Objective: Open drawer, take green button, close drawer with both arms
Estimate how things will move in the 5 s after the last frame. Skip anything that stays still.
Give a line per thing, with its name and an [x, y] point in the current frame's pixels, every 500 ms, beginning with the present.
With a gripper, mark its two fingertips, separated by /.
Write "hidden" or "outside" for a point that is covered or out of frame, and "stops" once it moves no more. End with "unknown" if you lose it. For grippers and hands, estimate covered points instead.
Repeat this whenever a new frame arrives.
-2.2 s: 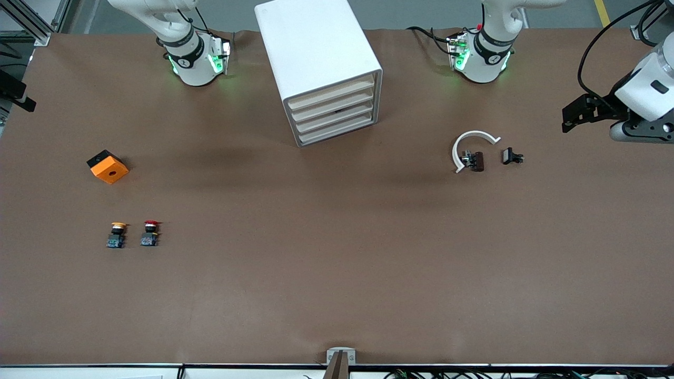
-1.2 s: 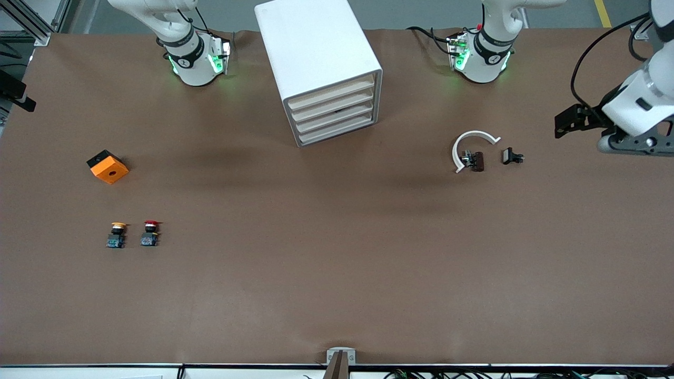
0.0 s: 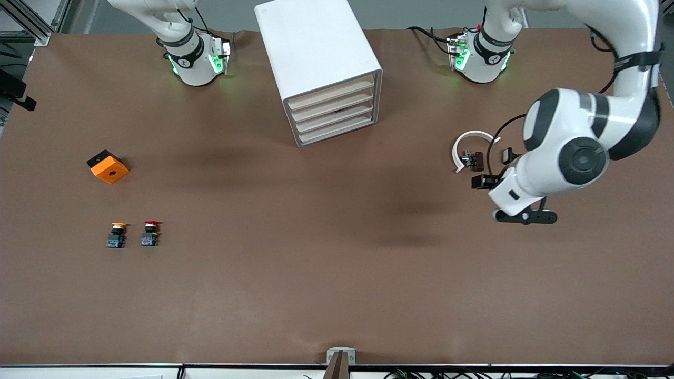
robot's left gripper: [479, 186]/[514, 187] [448, 194]/[481, 189] [424, 193]/[452, 179] [399, 190]/[419, 167] [389, 185]/[400, 158] [379, 171]/[384, 146] [376, 158]/[378, 137] [372, 144]/[373, 133] [368, 128]/[370, 117] [365, 120]/[366, 109] [365, 108]/[366, 99]
robot's right gripper: outside/[33, 107] [24, 136]/[64, 136] [40, 150]/[79, 151] [39, 150]/[77, 151] stops

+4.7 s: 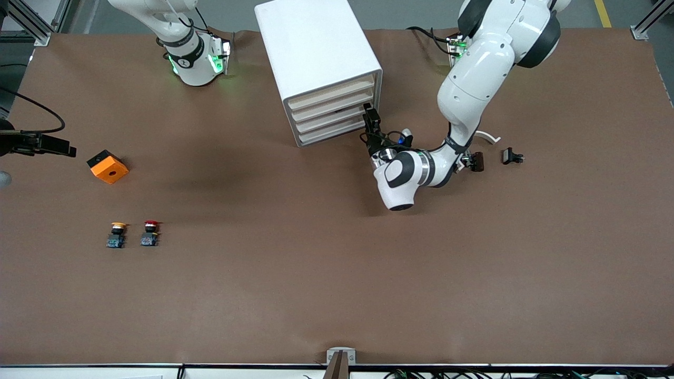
white drawer: [332, 104] [332, 104] [332, 104] [332, 104] [333, 114] [337, 128] [341, 136] [343, 142] stops
green button: hidden hidden hidden hidden [347, 115] [352, 130] [356, 140] [359, 149] stops
robot's left gripper: [365, 113]/[366, 103] [365, 106]/[365, 98] [364, 102]/[364, 99] [364, 102]/[364, 100] [364, 113]/[364, 110] [369, 133]/[369, 130] [374, 146]/[375, 141] [376, 159]/[378, 141] [377, 176]/[384, 153] [392, 194]/[408, 170] [403, 220]/[425, 202]
robot's right gripper: [35, 151]/[73, 153] [35, 151]/[74, 153] [35, 152]/[74, 153] [36, 152]/[74, 153] [37, 151]/[75, 153] [33, 150]/[71, 152] [36, 151]/[75, 153] [46, 151]/[84, 154] [83, 149]/[120, 159] [130, 142]/[162, 160] [231, 132]/[257, 155]

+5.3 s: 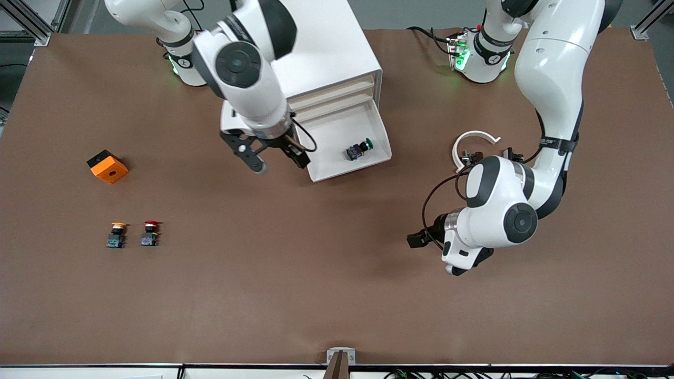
green button: [359, 149] [359, 149] [359, 149] [359, 149] [359, 149] [359, 149] [359, 149] [359, 149] [359, 149] [359, 149] [346, 158]
robot's left gripper: [410, 238]/[434, 224] [413, 249]/[441, 239] [413, 248]/[441, 239] [412, 245]/[441, 237] [411, 244]/[439, 235] stops
robot's right gripper: [275, 140]/[298, 163] [313, 142]/[334, 164] [333, 140]/[353, 161] [339, 140]/[358, 160] [340, 145]/[358, 165] [342, 144]/[359, 165] [345, 143]/[362, 164] [346, 143]/[362, 163] [346, 144]/[361, 163] [350, 150]/[357, 159] [350, 154]/[358, 164]

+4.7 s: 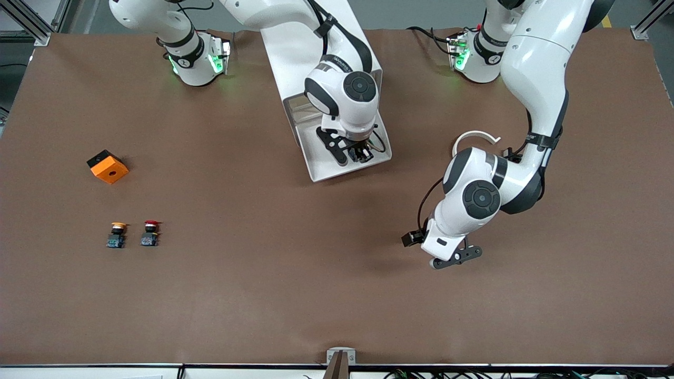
white drawer: [343, 142] [343, 142] [343, 142] [343, 142] [343, 142] [343, 141] [341, 137] [340, 134] [338, 129] [336, 124] [334, 118]
green button: [359, 149] [339, 163] [286, 187] [235, 219] [207, 236] [192, 241] [188, 238] [185, 235] stops
robot's left gripper: [409, 243]/[437, 234] [405, 242]/[432, 232] [397, 238]/[424, 226] [382, 225]/[408, 213] [368, 211]/[394, 200] [357, 195]/[383, 185] [347, 177]/[373, 170] [341, 167]/[367, 161] [334, 159]/[360, 153] [331, 153]/[356, 147] [325, 147]/[350, 138]
robot's right gripper: [350, 150]/[358, 159] [340, 161]/[349, 171] [270, 198]/[282, 206] [221, 235]/[235, 239] [197, 251]/[210, 253] [175, 253]/[188, 253] [170, 249]/[182, 249] [173, 244]/[184, 243] stops

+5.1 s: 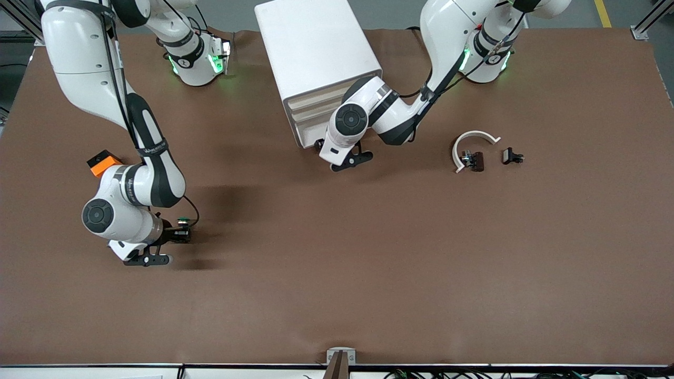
robot's left gripper: [324, 146]/[349, 137] [322, 138]/[346, 129] [319, 134]/[343, 125] [318, 132]/[342, 123] [317, 135]/[341, 125] [322, 159]/[347, 149] [353, 190]/[381, 181] [409, 199]/[441, 194] [467, 187]/[503, 185] [527, 157]/[567, 159] [561, 148]/[604, 150]
robot's right gripper: [174, 239]/[186, 238] [167, 239]/[190, 238] [153, 234]/[182, 233] [105, 203]/[140, 202] [77, 183]/[116, 183] [38, 174]/[79, 176] [17, 169]/[61, 171] [24, 152]/[67, 156] outside/[43, 125] outside/[36, 107] outside/[26, 114]

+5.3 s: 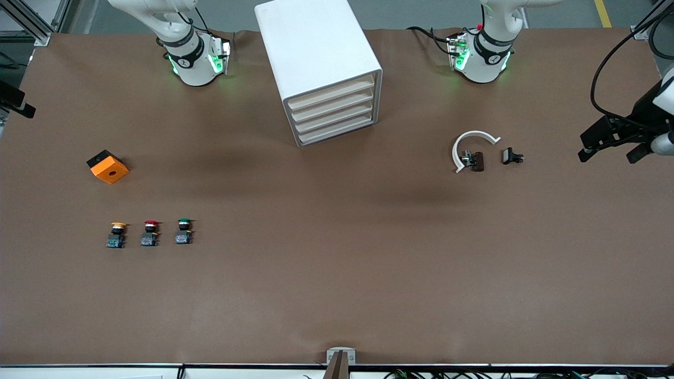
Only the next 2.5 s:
robot's right gripper: outside/[32, 114] outside/[43, 108] [6, 106]/[51, 107] [9, 102]/[53, 103] stops

